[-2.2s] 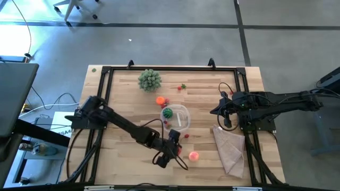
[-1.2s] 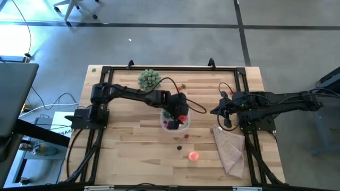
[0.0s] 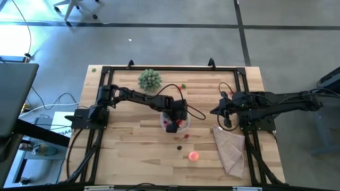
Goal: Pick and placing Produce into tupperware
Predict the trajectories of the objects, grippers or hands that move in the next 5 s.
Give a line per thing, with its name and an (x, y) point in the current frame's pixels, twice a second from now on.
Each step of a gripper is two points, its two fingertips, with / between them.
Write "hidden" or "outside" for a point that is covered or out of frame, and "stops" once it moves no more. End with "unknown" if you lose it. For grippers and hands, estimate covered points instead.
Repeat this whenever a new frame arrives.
robot's left gripper: (181, 119)/(179, 128) (180, 118)/(179, 127) (181, 117)/(179, 127) (183, 116)/(181, 126) (178, 139)/(175, 151) (164, 147)/(162, 157) (161, 140)/(161, 148) (168, 142)/(167, 150) (176, 146)/(176, 153) stops

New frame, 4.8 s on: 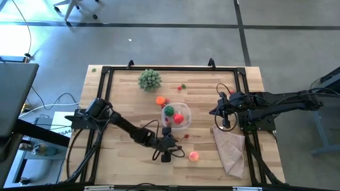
dark toy berry: (180, 147) (180, 147) (180, 147) (180, 147) (180, 147) (180, 147) (180, 147) (176, 133) (173, 117) stops
robot's left gripper: (178, 143)/(178, 150) (179, 145)/(179, 152) (181, 147)/(181, 154) (181, 146)/(180, 153) (180, 148)/(180, 152) (181, 149)/(181, 152) (181, 148)/(181, 152) (176, 133)/(176, 137) (169, 116)/(170, 120) stops

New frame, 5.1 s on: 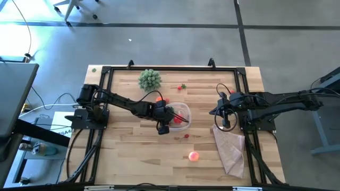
robot's left gripper: (170, 117)/(170, 121) (169, 117)/(170, 121) (169, 119)/(170, 122) (170, 117)/(171, 124) (172, 115)/(172, 122) (156, 112)/(157, 117) (149, 97)/(151, 101) (154, 95)/(155, 99) (157, 96)/(158, 101) (158, 97)/(158, 101) (158, 94)/(158, 102)

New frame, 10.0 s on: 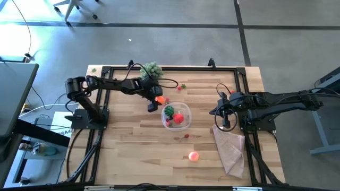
red toy apple: (178, 118) (178, 118) (178, 118) (178, 118) (178, 118) (178, 118) (177, 117) (176, 119) (175, 123) (173, 126) (173, 126)
toy orange: (159, 100) (164, 104) (168, 111) (169, 118) (169, 120) (168, 119) (167, 118) (166, 121) (165, 126) (164, 131) (164, 131)
clear plastic container: (176, 116) (176, 116) (176, 116) (176, 116) (176, 116) (176, 116) (176, 115) (175, 117) (174, 121) (171, 125) (171, 125)
robot's left gripper: (161, 98)/(161, 105) (166, 99)/(166, 107) (170, 111)/(168, 120) (171, 116)/(170, 124) (171, 117)/(170, 125) (171, 114)/(170, 123) (171, 113)/(170, 123) (166, 117)/(165, 124) (164, 122)/(164, 128) (163, 128)/(163, 134) (165, 126)/(164, 132)

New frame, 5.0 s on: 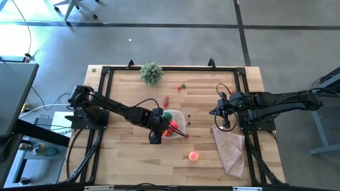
robot's left gripper: (165, 126)/(164, 132) (167, 105)/(167, 111) (166, 91)/(166, 97) (164, 89)/(164, 95) (166, 93)/(166, 98) (165, 92)/(165, 97) (166, 94)/(166, 100) stops

